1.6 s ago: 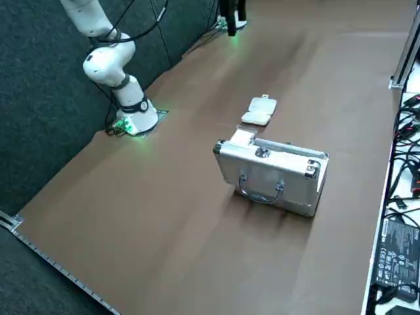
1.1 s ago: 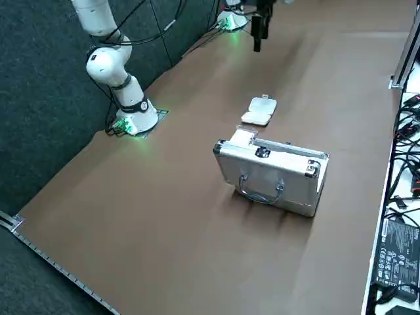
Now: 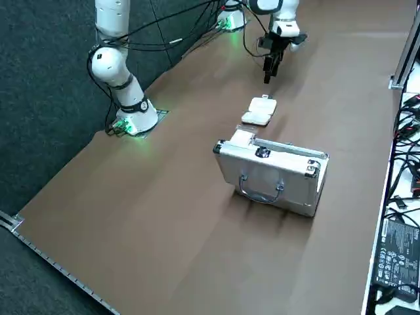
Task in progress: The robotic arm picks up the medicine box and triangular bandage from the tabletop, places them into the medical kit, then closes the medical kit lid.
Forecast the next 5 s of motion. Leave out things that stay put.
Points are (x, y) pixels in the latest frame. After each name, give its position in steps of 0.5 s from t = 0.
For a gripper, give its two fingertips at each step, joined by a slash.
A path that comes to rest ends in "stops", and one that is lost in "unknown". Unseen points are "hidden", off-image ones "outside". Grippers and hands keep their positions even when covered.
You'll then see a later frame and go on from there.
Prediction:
white hinged medicine box: (259, 110) (259, 110) (259, 110) (262, 107) (266, 101) (269, 96) (266, 106) (263, 118) (261, 130) (259, 143) (259, 153)
gripper: (266, 83)/(273, 76) (264, 94)/(270, 89) (262, 99)/(267, 95) (265, 97)/(266, 97) (270, 83)/(270, 83) (274, 73)/(274, 73) (269, 81)/(269, 81) (261, 94)/(261, 95) (258, 110)/(259, 110) (263, 122)/(263, 122) (262, 132)/(263, 132)

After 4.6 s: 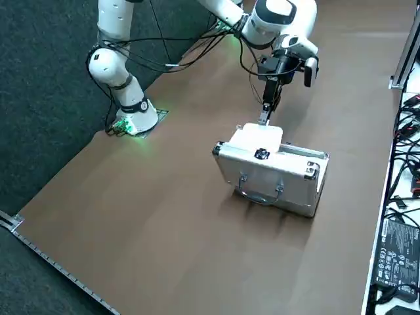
white hinged medicine box: (259, 145) (259, 154) hidden hidden hidden hidden hidden hidden hidden hidden hidden
gripper: (263, 123)/(263, 123) (262, 133)/(262, 133) (263, 137)/(263, 137) (263, 142)/(264, 143) (262, 149)/(263, 149) (260, 150)/(263, 150) (260, 150)/(264, 151) (263, 153)/(268, 152) (266, 151)/(271, 148) (269, 140)/(275, 137) (269, 130)/(274, 126)

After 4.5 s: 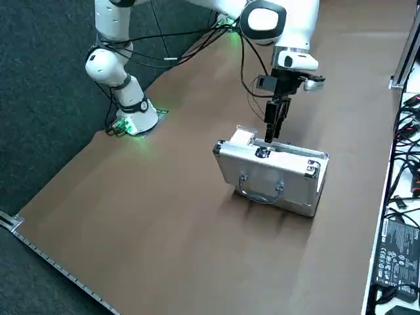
white bandage in clear bag: (242, 138) (242, 138) (242, 138) (242, 138) (242, 138) (242, 138) (242, 138) (242, 138) (242, 138) (242, 138) (255, 126)
gripper: (269, 140)/(275, 137) (269, 130)/(274, 126) (272, 107)/(276, 102) (268, 113)/(272, 110) (261, 124)/(264, 122) (257, 128)/(260, 126) (256, 129)/(258, 127) (255, 130)/(257, 129) (255, 131)/(256, 130) (254, 131)/(255, 130) (264, 118)/(264, 118)

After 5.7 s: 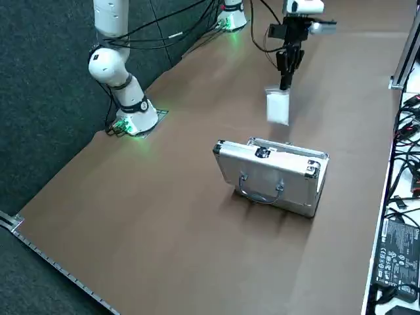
white bandage in clear bag: (278, 106) (288, 123) (298, 140) hidden hidden hidden hidden hidden hidden hidden hidden
gripper: (284, 88)/(284, 88) (297, 94)/(297, 94) (299, 123)/(300, 123) (294, 141)/(294, 141) (288, 153)/(288, 153) (285, 156)/(286, 156) (285, 160)/(285, 160) (296, 163)/(297, 162) (303, 155)/(306, 153) (304, 147)/(312, 141) (291, 131)/(301, 124)

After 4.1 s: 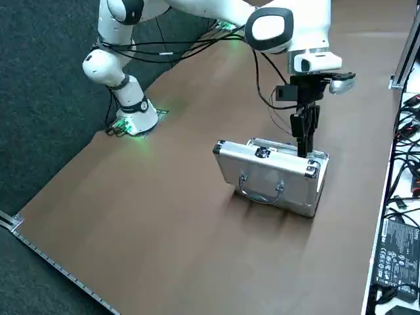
silver medical kit case: (272, 176) (272, 176) (272, 176) (272, 176) (272, 176) (274, 173) (278, 169) (280, 172) stops
gripper: (304, 153)/(308, 150) (303, 146)/(311, 139) (288, 127)/(296, 121) (256, 134)/(262, 127) (240, 158)/(241, 156) (242, 167)/(242, 166) (266, 145)/(266, 145) (272, 133)/(272, 133) (275, 107)/(276, 103) (267, 66)/(274, 50) (250, 40)/(260, 24)

